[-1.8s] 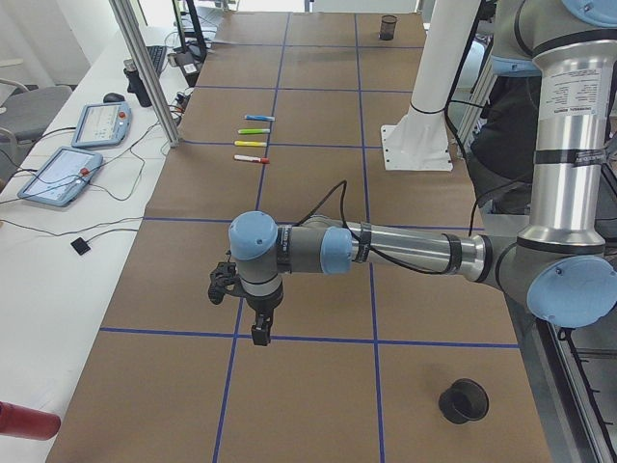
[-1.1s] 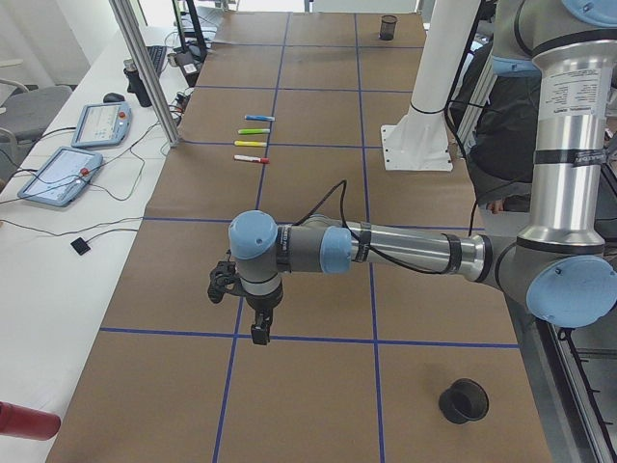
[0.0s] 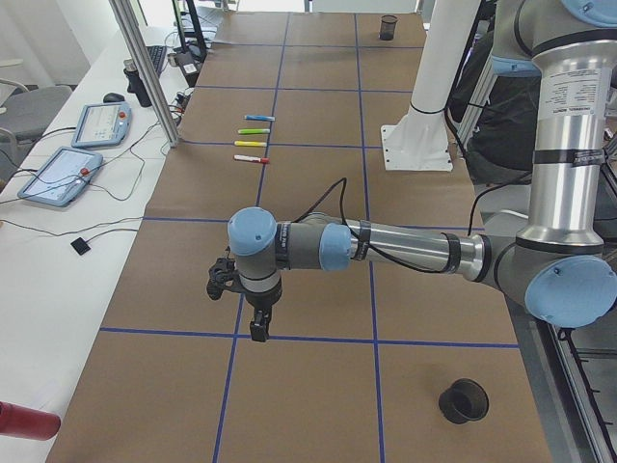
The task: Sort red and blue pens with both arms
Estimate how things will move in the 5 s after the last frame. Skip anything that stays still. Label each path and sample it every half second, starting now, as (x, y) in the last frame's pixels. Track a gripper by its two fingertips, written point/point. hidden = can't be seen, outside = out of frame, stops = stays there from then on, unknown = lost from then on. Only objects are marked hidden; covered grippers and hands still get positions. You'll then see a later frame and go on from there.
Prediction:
robot's left gripper: (263, 336)/(272, 302) (259, 331)/(268, 297) (256, 327)/(267, 293) (257, 322)/(267, 289) (262, 323)/(271, 288) (259, 319)/(269, 285) (259, 320)/(270, 286) (261, 324)/(273, 291) (259, 323)/(271, 290) (241, 297)/(250, 265) (231, 234)/(237, 207)

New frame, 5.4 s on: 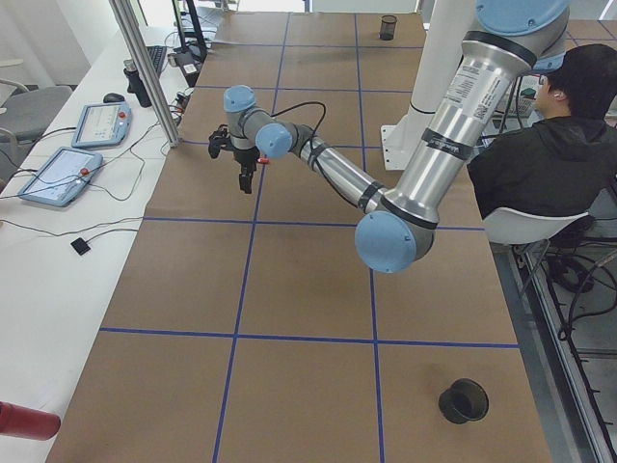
robot's left gripper: (248, 192)/(253, 172) (245, 167)/(250, 149) (238, 160)/(244, 143) (249, 161)/(256, 145) (253, 163)/(259, 150) (253, 163)/(258, 152) (253, 164)/(258, 154) (256, 165)/(260, 156) stops

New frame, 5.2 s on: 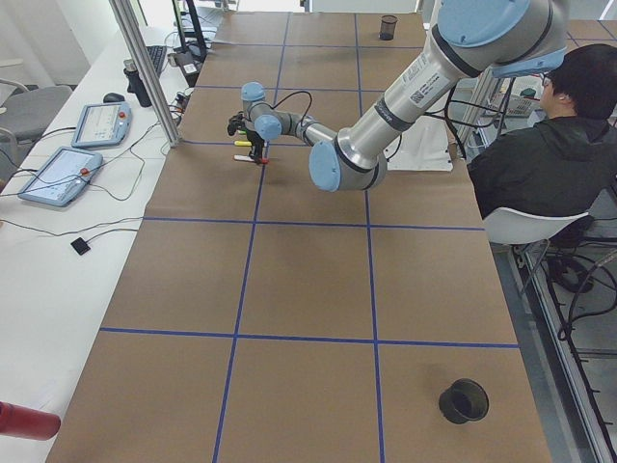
white marker with red cap: (252, 159) (245, 157) (237, 153) (226, 159) (215, 166) (210, 169) (207, 172) (203, 174) stops
robot's left gripper: (258, 164)/(259, 160) (257, 160)/(258, 157) (243, 157)/(244, 154) (228, 158)/(229, 155) (223, 169)/(223, 165) (219, 177)/(219, 174) (214, 178)/(215, 174) (213, 177)/(213, 173) stops
robot's right gripper: (305, 7)/(307, 2) (305, 7)/(307, 2) (296, 7)/(298, 1) (275, 23)/(278, 17) (269, 44)/(274, 37) (267, 78)/(272, 69) (262, 109)/(268, 99) (265, 116)/(270, 105) (265, 117)/(270, 107) (266, 118)/(269, 109) (270, 122)/(273, 113)

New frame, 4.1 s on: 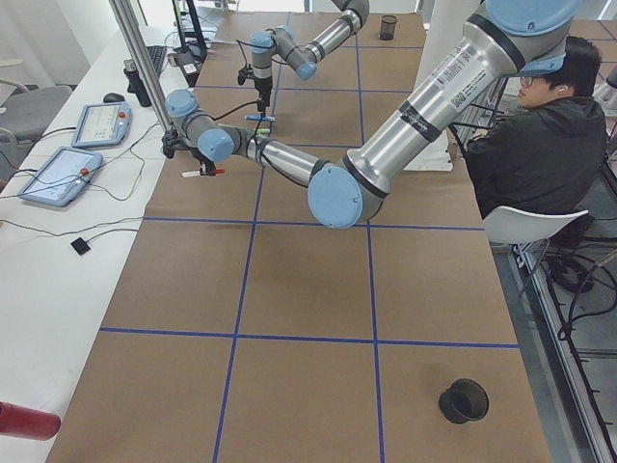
white marker with red cap: (203, 173) (202, 172) (201, 172) (201, 172) (201, 171) (200, 170) (200, 169) (200, 172) (203, 189) (207, 216) (217, 265)
blue marker: (259, 118) (259, 118) (259, 118) (259, 118) (259, 118) (259, 117) (257, 116) (257, 110) (258, 86) (261, 59) (268, 24)
robot's left gripper: (213, 175)/(213, 171) (212, 175)/(212, 171) (211, 174)/(211, 170) (211, 174)/(211, 170) (211, 174)/(211, 170) (211, 174)/(211, 170) (210, 173)/(211, 169) (209, 171)/(209, 167) (211, 182)/(212, 178) (215, 229)/(215, 224) (223, 270)/(223, 264)
robot's right gripper: (265, 117)/(269, 107) (266, 118)/(270, 109) (270, 123)/(273, 114) (271, 123)/(273, 116) (271, 122)/(272, 118) (271, 122)/(273, 118) (271, 121)/(272, 119) (268, 115)/(269, 113) (268, 87)/(269, 85) (276, 59)/(277, 57) (282, 22)/(283, 20)

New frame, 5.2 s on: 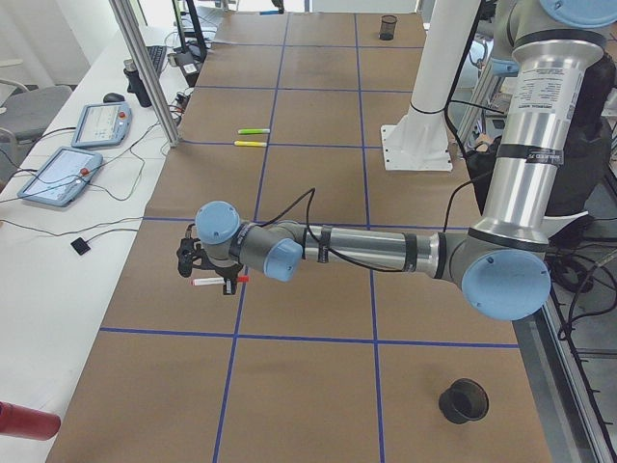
white marker with red cap: (220, 281) hidden hidden (341, 355) (342, 371) (355, 382) (388, 376) (422, 376) (449, 376) (465, 374) (476, 374)
blue marker: (271, 13) (295, 7) (316, 2) hidden hidden hidden hidden hidden hidden hidden hidden
robot's left gripper: (232, 282)/(232, 276) (279, 328)/(278, 321) (345, 342)/(343, 336) (355, 348)/(353, 342) (344, 375)/(342, 368) (372, 385)/(370, 377) (410, 367)/(407, 359) (440, 370)/(436, 362) (463, 370)/(458, 363) (477, 367)/(472, 361) (486, 367)/(481, 362)
robot's right gripper: (285, 15)/(285, 13) (307, 5)/(308, 3) (331, 1)/outside outside outside outside outside outside stops

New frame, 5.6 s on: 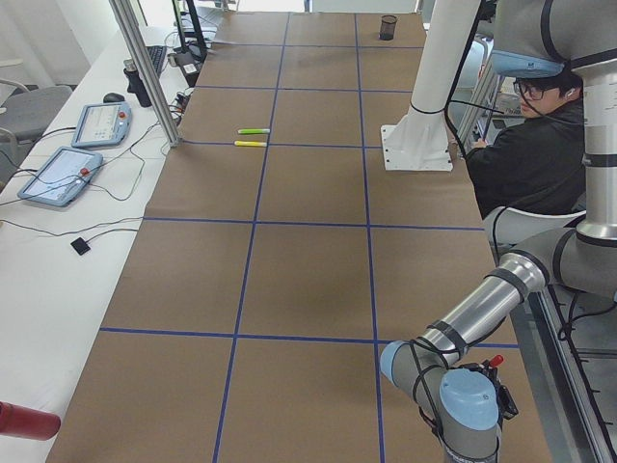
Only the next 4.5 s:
white marker with red cap: (482, 375) hidden hidden hidden hidden (469, 400) stops
blue marker: hidden hidden hidden hidden hidden (332, 1) (344, 2) (355, 2) (366, 2) (377, 2)
robot's left gripper: (493, 368)/(487, 363) (496, 368)/(490, 363) (497, 371)/(490, 366) (506, 382)/(478, 361) (482, 394)/(449, 364) (403, 395)/(374, 353) (343, 365)/(319, 319) (298, 334)/(287, 287) (275, 314)/(273, 267) (263, 316)/(263, 269)

